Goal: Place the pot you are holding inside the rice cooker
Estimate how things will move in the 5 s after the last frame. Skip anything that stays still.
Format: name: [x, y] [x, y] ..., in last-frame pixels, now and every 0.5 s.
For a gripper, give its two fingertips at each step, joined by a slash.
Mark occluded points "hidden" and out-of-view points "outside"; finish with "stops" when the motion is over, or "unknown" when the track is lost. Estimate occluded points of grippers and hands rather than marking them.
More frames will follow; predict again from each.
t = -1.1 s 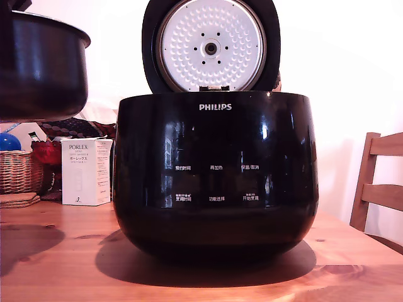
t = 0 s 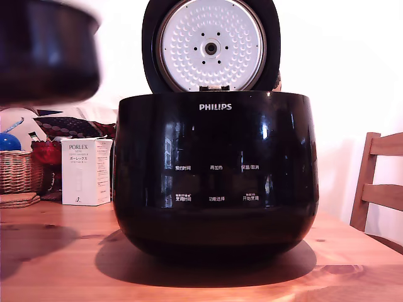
black inner pot: [23, 50] [76, 35] [119, 38] [159, 41] [180, 45] [200, 51] [210, 66] [210, 89] [212, 89] [212, 94] [212, 107]
black robot gripper: [26, 52]/[31, 50] [68, 23]/[74, 22] [108, 29]/[113, 28] [146, 36]/[150, 35] [174, 45]/[178, 44] [199, 55]/[203, 54] [207, 73]/[210, 71] [205, 97]/[209, 96] [205, 97]/[209, 95] [205, 98]/[210, 96] [206, 99]/[212, 97]

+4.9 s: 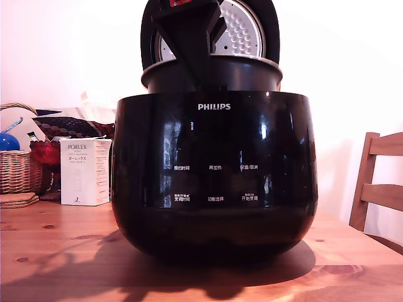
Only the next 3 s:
black inner pot: [212, 104] [213, 118] [213, 132] stops
black robot gripper: [206, 99]/[212, 97] [208, 99]/[214, 98] [210, 99]/[216, 98] [206, 84]/[210, 82] [201, 69]/[204, 67] outside outside

